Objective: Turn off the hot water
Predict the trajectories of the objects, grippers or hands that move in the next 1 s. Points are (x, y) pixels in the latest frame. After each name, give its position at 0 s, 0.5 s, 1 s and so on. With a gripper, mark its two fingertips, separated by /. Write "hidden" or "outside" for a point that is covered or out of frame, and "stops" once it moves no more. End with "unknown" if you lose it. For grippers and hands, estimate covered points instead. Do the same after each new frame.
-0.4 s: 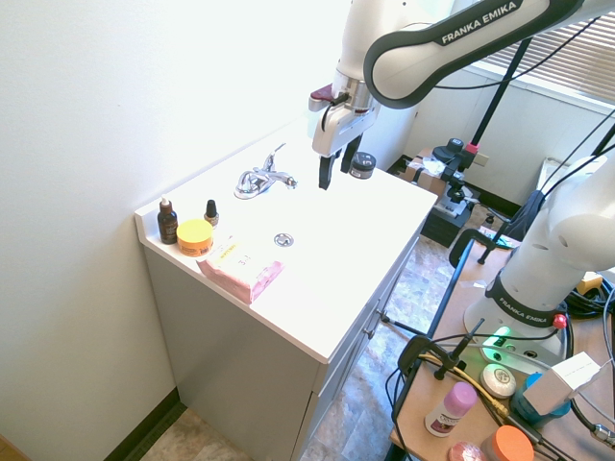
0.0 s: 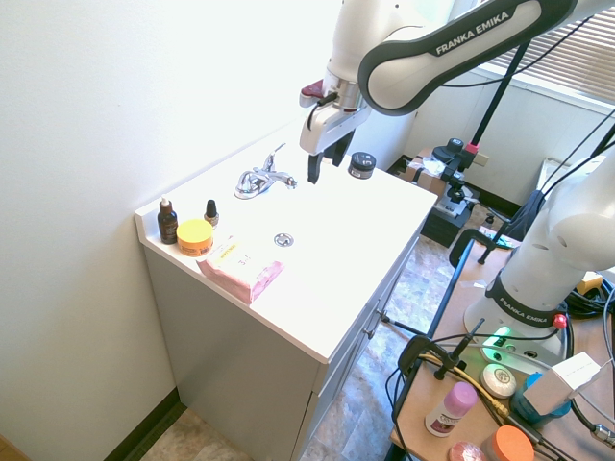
Franka robot gripper: (313, 182)/(336, 165) (273, 168)/(301, 148) (266, 169)/(293, 149)

